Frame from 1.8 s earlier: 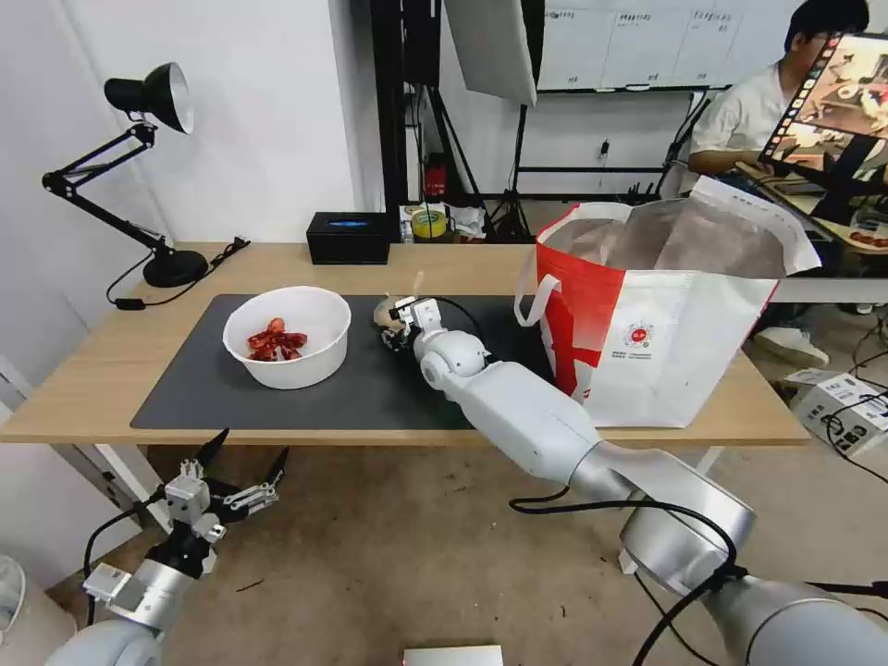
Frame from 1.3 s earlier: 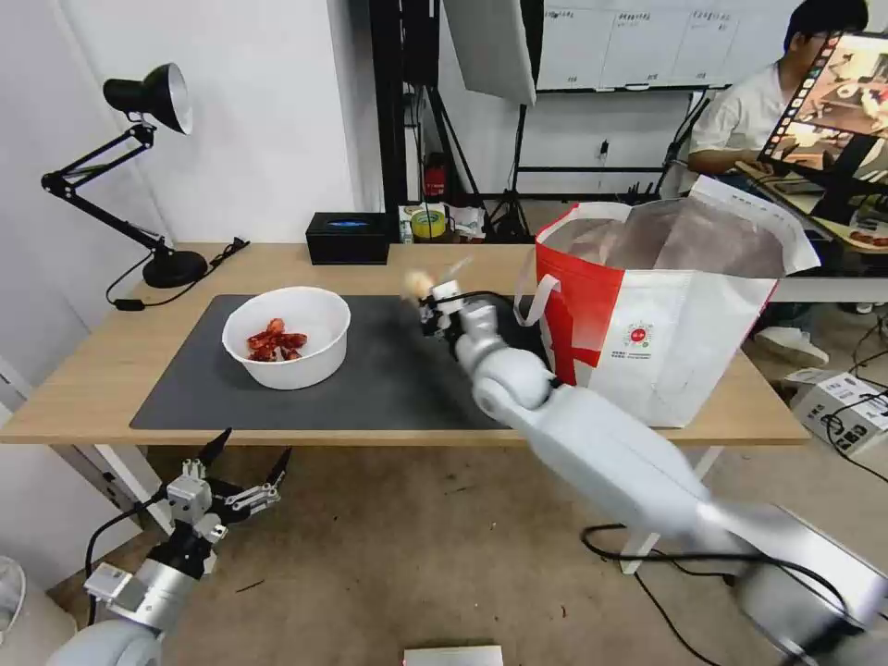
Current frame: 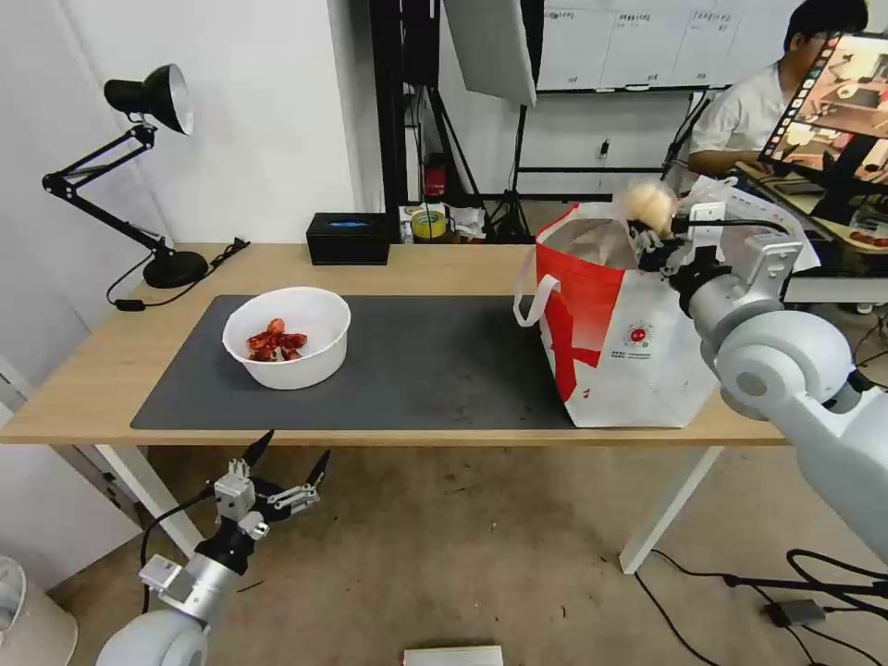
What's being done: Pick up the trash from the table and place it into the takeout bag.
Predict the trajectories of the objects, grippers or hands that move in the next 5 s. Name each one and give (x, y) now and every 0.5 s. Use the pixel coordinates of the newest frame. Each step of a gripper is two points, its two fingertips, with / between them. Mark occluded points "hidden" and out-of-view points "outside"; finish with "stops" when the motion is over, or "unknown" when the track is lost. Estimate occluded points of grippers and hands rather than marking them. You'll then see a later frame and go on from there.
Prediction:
crumpled plastic wrapper: (647, 205) (647, 225) hidden hidden hidden hidden hidden hidden hidden hidden hidden
robot's left gripper: (273, 434)/(328, 452) (273, 431)/(328, 451) (270, 429)/(325, 448) (265, 423)/(321, 443) (264, 424)/(320, 442) (264, 429)/(320, 447) (258, 431)/(314, 448) (217, 379)/(277, 394) (196, 314)/(254, 322) (182, 330)/(233, 324) (201, 350)/(250, 337)
robot's right gripper: (646, 216)/(632, 217) (669, 229)/(617, 235) (676, 230)/(608, 239) (631, 227)/(566, 234) (616, 299)/(549, 318) (624, 415)/(560, 426) (613, 438)/(551, 451) stops

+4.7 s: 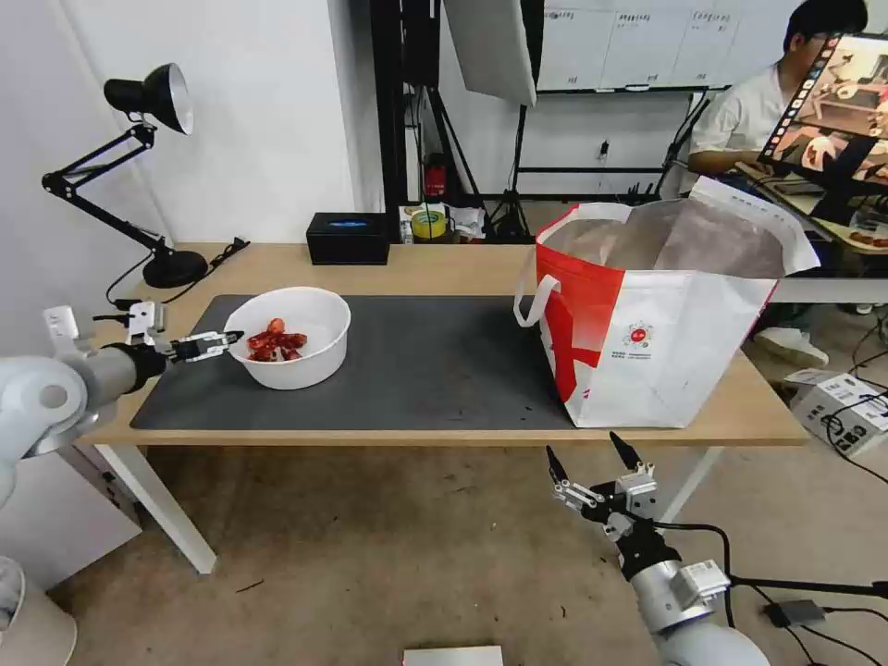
white bowl with crayfish shells: (287, 337) (287, 337) (287, 337) (287, 337) (289, 338) (290, 339) (313, 305) (402, 228) (495, 162) (551, 173) (607, 184)
robot's left gripper: (194, 341)/(243, 332) (204, 352)/(253, 337) (220, 349)/(268, 333) (222, 353)/(265, 338) (239, 352)/(258, 346) (247, 353)/(247, 353) (266, 316)/(266, 316) (331, 234)/(332, 234) (441, 156)/(441, 156) (532, 157)/(532, 157) (581, 161)/(581, 161)

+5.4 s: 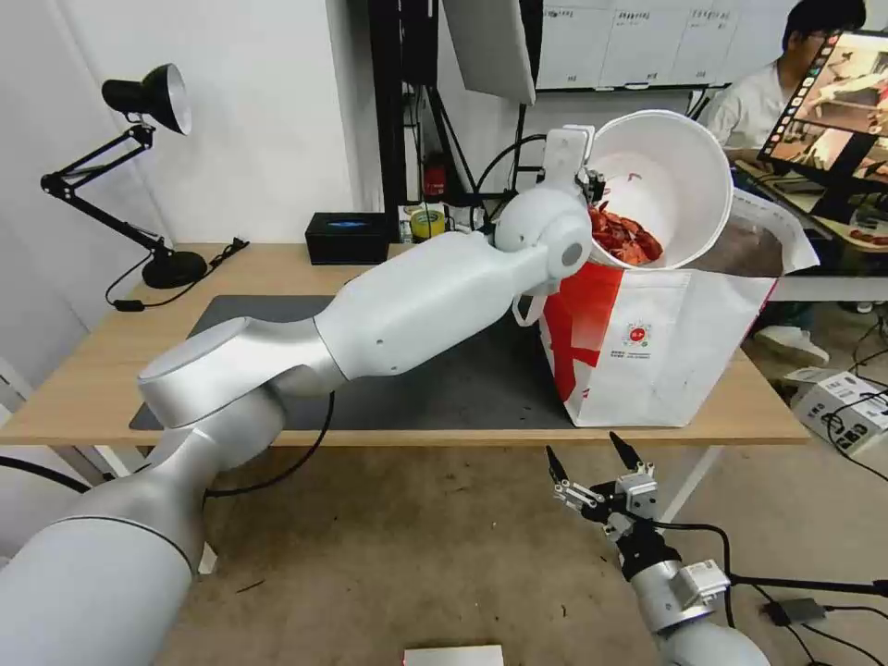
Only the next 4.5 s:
white bowl with crayfish shells: (652, 193) (653, 245) (659, 266) hidden hidden hidden hidden hidden hidden hidden
robot's left gripper: (581, 168)/(581, 168) (585, 223)/(586, 223) (581, 239)/(608, 243) (486, 189)/(552, 187) (361, 238)/(418, 238) (286, 283)/(339, 289) (232, 353)/(286, 356) (202, 415)/(260, 419) (203, 441)/(261, 444) (202, 443)/(261, 448)

